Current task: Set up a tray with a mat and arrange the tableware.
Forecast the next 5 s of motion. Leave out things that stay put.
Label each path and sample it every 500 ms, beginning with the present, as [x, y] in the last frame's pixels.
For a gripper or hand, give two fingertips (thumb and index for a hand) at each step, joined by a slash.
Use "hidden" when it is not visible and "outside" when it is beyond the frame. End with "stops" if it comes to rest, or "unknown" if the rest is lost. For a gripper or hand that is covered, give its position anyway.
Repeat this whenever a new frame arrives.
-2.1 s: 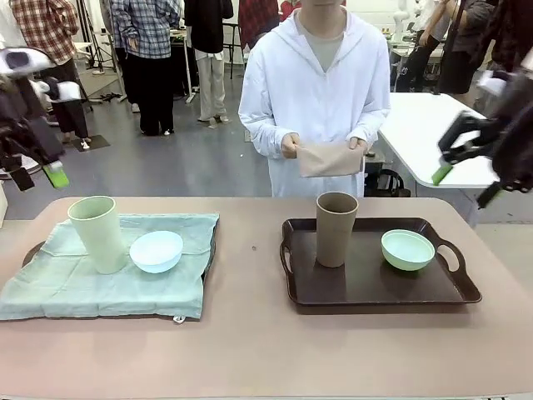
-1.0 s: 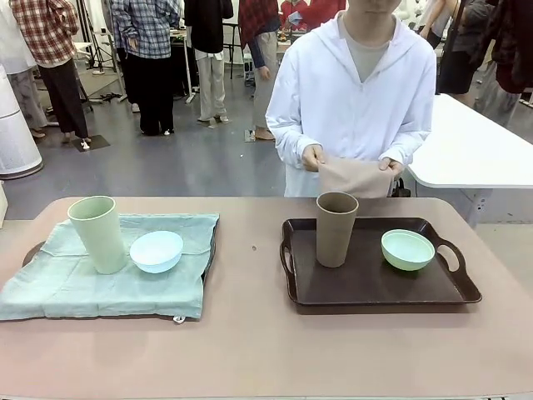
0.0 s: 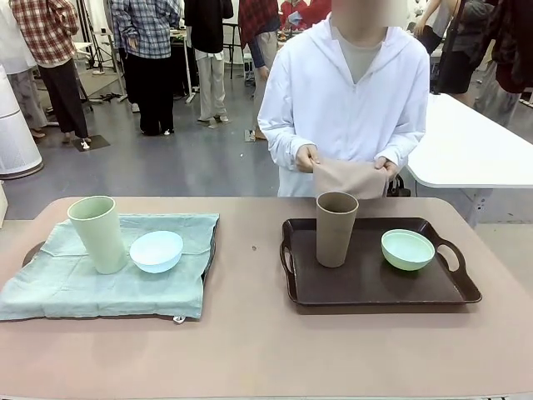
beige cloth mat: [350, 179] [346, 179] [355, 177] [357, 177] [341, 174] [340, 175] [347, 177] [352, 177] [349, 169] [344, 165] [330, 174]
hand on the left: [318, 162]/[315, 167] [315, 163]/[311, 168] [324, 166]/[321, 172] [332, 151]/[334, 163] [337, 146]/[338, 157] [332, 150]/[333, 158] [318, 152]/[317, 158] [301, 153]/[299, 159] [285, 147]/[283, 154] [282, 134]/[281, 141] [297, 118]/[297, 126]
hand on the right: [376, 167]/[384, 170] [368, 161]/[375, 164] [367, 154]/[374, 157] [355, 145]/[360, 149] [343, 146]/[349, 151] [343, 147]/[350, 151] [365, 147]/[373, 151] [390, 148]/[398, 151] [405, 149]/[412, 152] [405, 156]/[410, 160] [384, 162]/[384, 169]
robot's left gripper: outside outside outside outside [23, 179]/[30, 197] [127, 204]/[127, 190] [174, 206]/[170, 187] [166, 203]/[164, 184] [235, 196]/[237, 171] [274, 214]/[273, 188] [287, 220]/[283, 198]
robot's right gripper: outside outside outside outside outside outside outside/[509, 234] outside/[511, 228] [490, 244]/[450, 232] [449, 246]/[413, 236] [444, 244]/[409, 233]

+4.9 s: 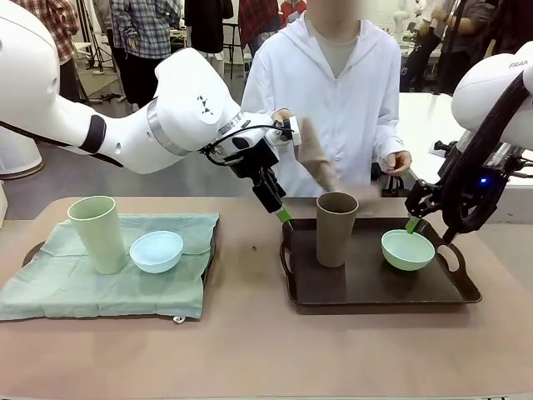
beige cloth mat: [330, 173] [329, 175] [328, 176] [328, 178] [329, 180] [330, 182] [334, 182] [338, 178] [340, 167] stops
hand on the left: [293, 117]/[293, 124] [314, 124]/[313, 132] [334, 128]/[330, 138] [331, 134]/[326, 142] [336, 138]/[326, 144] [337, 142]/[327, 148] [323, 144]/[319, 151] [308, 142]/[309, 150] [311, 131]/[310, 138] [335, 124]/[332, 133] [341, 123]/[339, 132]
hand on the right: [391, 166]/[390, 173] [358, 145]/[362, 153] [333, 129]/[341, 138] [341, 137]/[341, 147] [344, 141]/[342, 149] [342, 144]/[341, 152] [355, 146]/[355, 153] [378, 140]/[377, 147] [384, 124]/[380, 132] [358, 120]/[362, 126] [346, 118]/[351, 124]
robot's left gripper: [288, 220]/[284, 199] [289, 221]/[286, 199] [304, 229]/[305, 207] [309, 242]/[312, 219] [318, 245]/[319, 221] [319, 246]/[319, 222] [319, 251]/[319, 228] [329, 261]/[329, 237] [331, 261]/[333, 236] [335, 262]/[337, 236] [344, 258]/[344, 246]
robot's right gripper: [444, 243]/[409, 232] [447, 235]/[412, 227] [460, 239]/[424, 235] [457, 252]/[423, 247] [447, 257]/[414, 250] [447, 257]/[414, 250] [444, 260]/[411, 254] [443, 257]/[411, 250] [439, 254]/[407, 247] [437, 254]/[406, 247] [431, 255]/[411, 251]

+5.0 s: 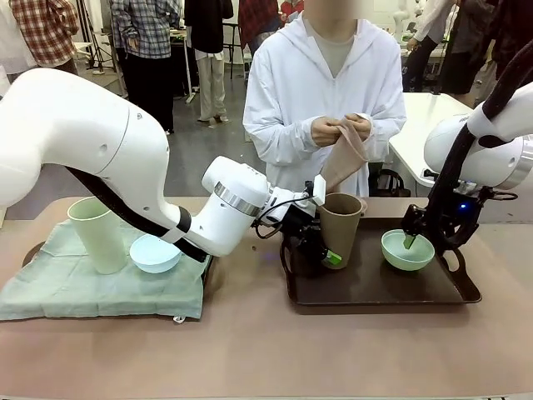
tall brown cup: [340, 231] [342, 228] [342, 222] [338, 190] [333, 147] stops
light green bowl: [408, 249] [405, 249] [405, 249] [420, 227] [444, 190] [445, 183] stops
beige cloth mat: [341, 166] [342, 168] [342, 162] [345, 150] [352, 147] [361, 177] [381, 218] [381, 272] [381, 274] [376, 264] [376, 266]
hand on the left: [341, 123]/[339, 132] [345, 125]/[341, 133] [306, 122]/[306, 131] [281, 101]/[281, 110] [281, 94]/[278, 103] [285, 153]/[282, 159] [290, 210]/[287, 217] [300, 252]/[293, 282] [281, 223]/[277, 236] [282, 210]/[277, 216] [292, 188]/[291, 195]
hand on the right: [346, 118]/[351, 124] [360, 130]/[357, 136] [388, 127]/[389, 135] [418, 104]/[415, 113] [443, 89]/[435, 100] [461, 144]/[460, 153] [481, 210]/[490, 217] [483, 261]/[505, 280] [421, 227]/[442, 236] [410, 211]/[419, 211] [372, 176]/[370, 183]
robot's left gripper: [344, 258]/[344, 246] [346, 256]/[346, 247] [346, 260]/[345, 240] [343, 227]/[338, 209] [339, 182]/[330, 163] stops
robot's right gripper: [431, 255]/[411, 251] [428, 256]/[415, 253] [423, 255]/[421, 254] [437, 238]/[436, 238] [472, 187]/[470, 187] stops

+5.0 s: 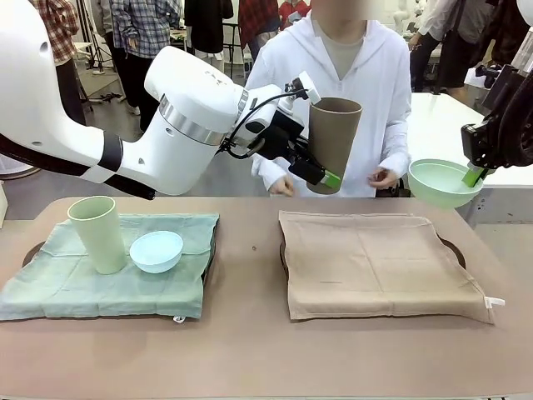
tall brown cup: [332, 146] [334, 167] [336, 186] [338, 191] [335, 204] [338, 215] [340, 222] [340, 223] [338, 222] stops
light green bowl: [446, 183] [436, 195] [421, 210] [415, 218] [408, 226] [399, 240] [395, 248] stops
robot's left gripper: [338, 183]/[329, 164] [337, 187]/[329, 168] [341, 222]/[339, 202] [344, 226]/[343, 206] [341, 234]/[341, 214] [341, 251]/[342, 230] [342, 253]/[343, 232] [342, 255]/[343, 234] [333, 250]/[332, 227] [303, 253]/[303, 234] [240, 222]/[232, 206]
robot's right gripper: [471, 185]/[469, 185] [470, 186]/[469, 186] [444, 214]/[443, 214] [436, 222]/[434, 222] [432, 228]/[430, 228] [420, 242]/[418, 241] [415, 251]/[414, 251] [417, 250]/[409, 249] [440, 235]/[406, 233] [454, 222]/[428, 220] [492, 202]/[458, 202]

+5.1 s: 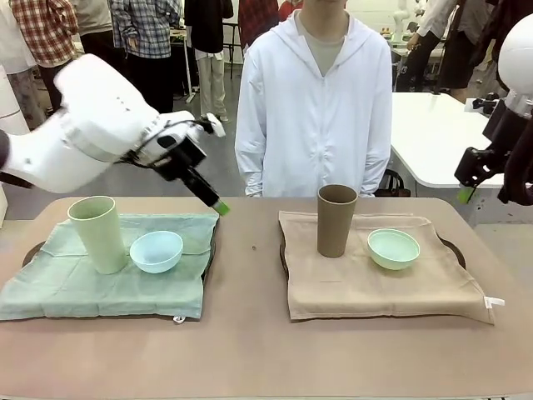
robot's left gripper: [226, 213]/[215, 198] [176, 202]/[152, 195] [163, 205]/[137, 198] [165, 204]/[138, 198] [165, 205]/[139, 198] [87, 210]/[67, 213] [17, 175]/outside [11, 165]/outside outside outside outside
robot's right gripper: [505, 200]/[461, 200] outside/[482, 195] [521, 197]/[472, 198] [525, 195]/[476, 195] [525, 195]/[476, 196] outside/[511, 197] outside outside outside outside outside

